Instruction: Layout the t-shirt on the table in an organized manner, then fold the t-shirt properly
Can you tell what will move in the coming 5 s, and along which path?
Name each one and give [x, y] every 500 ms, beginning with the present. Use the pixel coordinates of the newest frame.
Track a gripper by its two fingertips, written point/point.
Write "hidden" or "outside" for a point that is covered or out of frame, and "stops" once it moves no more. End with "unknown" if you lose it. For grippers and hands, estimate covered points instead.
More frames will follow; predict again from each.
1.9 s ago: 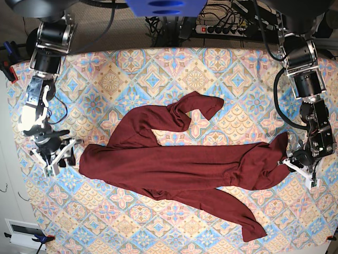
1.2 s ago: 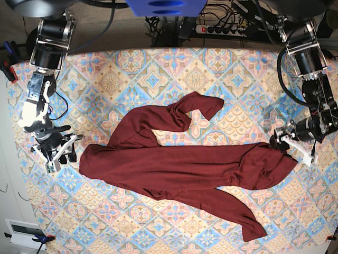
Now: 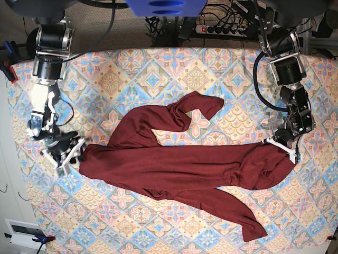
dark red long-sleeved shirt: [183, 162] [183, 162] [189, 157] [210, 144] [214, 142] [214, 142] [214, 142] [215, 145] [218, 152] stops
robot's left gripper: [275, 135]/[274, 135] [278, 139]/[278, 139] [303, 115]/[302, 114] [319, 80]/[318, 79] [315, 115]/[304, 113] [290, 141]/[272, 140] [302, 138]/[282, 134] [288, 146]/[287, 146] [309, 186]/[308, 187] [310, 180]/[301, 182] [293, 149]/[283, 150]
robot's right gripper: [83, 156]/[76, 158] [85, 150]/[78, 152] [85, 152]/[78, 153] [93, 149]/[85, 151] [111, 148]/[101, 154] [110, 148]/[100, 154] [110, 149]/[99, 155] [106, 151]/[95, 157] [104, 149]/[92, 155] [108, 139]/[97, 146] [116, 149]/[106, 156]

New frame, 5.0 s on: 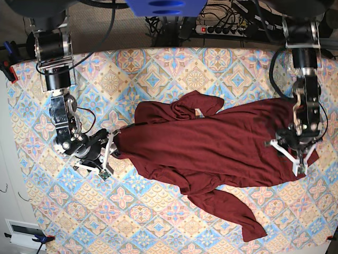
dark red long-sleeved shirt: [218, 152] [218, 152] [183, 154] [156, 152] [156, 152] [156, 154] [156, 157] [156, 157] [156, 157] [160, 157] [176, 165]
robot's left gripper: [293, 149]/[283, 150] [276, 124]/[267, 125] [270, 120]/[260, 121] [246, 116]/[236, 115] [249, 111]/[240, 111] [249, 137]/[249, 137] [268, 167]/[267, 168] [275, 169]/[269, 173] [257, 167]/[236, 174] [255, 173]/[253, 173] [284, 211]/[271, 216]
robot's right gripper: [116, 149]/[106, 156] [112, 143]/[110, 145] [56, 159]/[55, 159] [29, 146]/[28, 147] [35, 142]/[27, 144] [46, 145]/[38, 148] [56, 142]/[47, 147] [59, 146]/[50, 150] [59, 148]/[50, 153] [57, 148]/[48, 153] [50, 147]/[41, 151]

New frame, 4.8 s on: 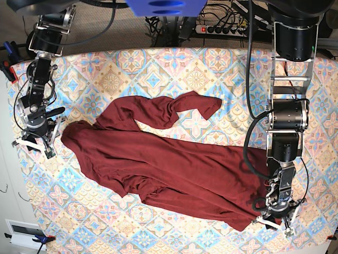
robot's left gripper: [283, 215]/[274, 219] [275, 186]/[262, 189] [295, 152]/[282, 154] [280, 141]/[271, 142] [244, 159]/[244, 159] [295, 154]/[282, 157] [289, 144]/[272, 150] [267, 153]/[251, 156] [238, 152]/[237, 152] [268, 150]/[267, 150] [283, 167]/[282, 167]
robot's right gripper: [49, 141]/[40, 145] [51, 143]/[42, 147] [57, 143]/[48, 147] [57, 143]/[48, 147] [56, 142]/[47, 146] [57, 142]/[48, 146] [57, 142]/[48, 146] [57, 142]/[48, 146] [57, 142]/[47, 146] [57, 142]/[47, 146] [63, 141]/[54, 146]

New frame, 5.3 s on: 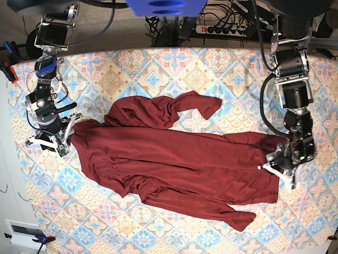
dark red long-sleeved shirt: [180, 160] [180, 160] [180, 160] [183, 159] [193, 154] [195, 153] [195, 153] [195, 153] [193, 153] [184, 153] [182, 153]
robot's left gripper: [276, 161]/[270, 163] [294, 139]/[276, 142] [276, 136]/[264, 137] [280, 123]/[280, 123] [307, 110]/[306, 109] [291, 103]/[290, 103] [291, 103]/[291, 103] [291, 103]/[291, 103] [286, 114]/[286, 114] [285, 113]/[284, 113] [273, 115]/[272, 115]
robot's right gripper: [65, 141]/[56, 145] [65, 141]/[55, 145] [64, 141]/[55, 146] [66, 136]/[57, 140] [77, 129]/[69, 134] [92, 133]/[84, 139] [100, 134]/[93, 140] [100, 128]/[93, 133] [96, 124]/[95, 125] [64, 144]/[64, 144] [46, 156]/[46, 156]

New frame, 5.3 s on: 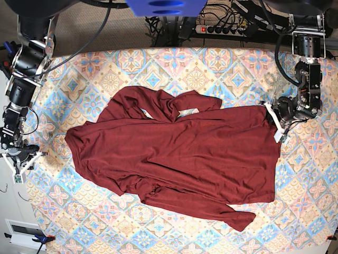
dark red long-sleeved shirt: [181, 153] [181, 153] [181, 153] [181, 153] [181, 153] [182, 154] [183, 156] [174, 150] [167, 143] [167, 142] [166, 140]
robot's left gripper: [270, 114]/[270, 113] [271, 112]/[265, 109] [237, 109]/[230, 106] [211, 101]/[194, 84] [229, 94]/[229, 93] [284, 122]/[283, 121] [281, 116]/[280, 115] [281, 116]/[280, 114] [281, 85]/[280, 83] [278, 69]/[277, 68] [281, 77]/[278, 71]
robot's right gripper: [32, 162]/[32, 162] [46, 153]/[41, 154] [54, 142]/[49, 144] [53, 143]/[48, 144] [54, 143]/[49, 144] [66, 138]/[56, 142] [71, 130]/[62, 135] [57, 125]/[56, 125] [41, 113]/[41, 114] [43, 109]/[42, 110] [38, 107]/[37, 107]

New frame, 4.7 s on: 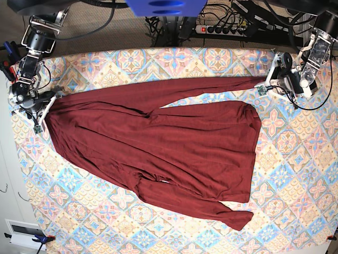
dark red long-sleeved shirt: [167, 142] [166, 138] [166, 137] [166, 137] [166, 137] [168, 135] [169, 134] [171, 131] stops
robot's left gripper: [280, 78]/[279, 76] [287, 80]/[284, 73] [265, 108]/[257, 100] [256, 109]/[241, 97] [253, 105]/[251, 104] [284, 96]/[283, 96] [285, 91]/[284, 91] [294, 82]/[289, 81] [295, 71]/[288, 69] [278, 70]/[265, 63] [277, 69]/[262, 60]
robot's right gripper: [44, 109]/[42, 110] [37, 107]/[35, 107] stops

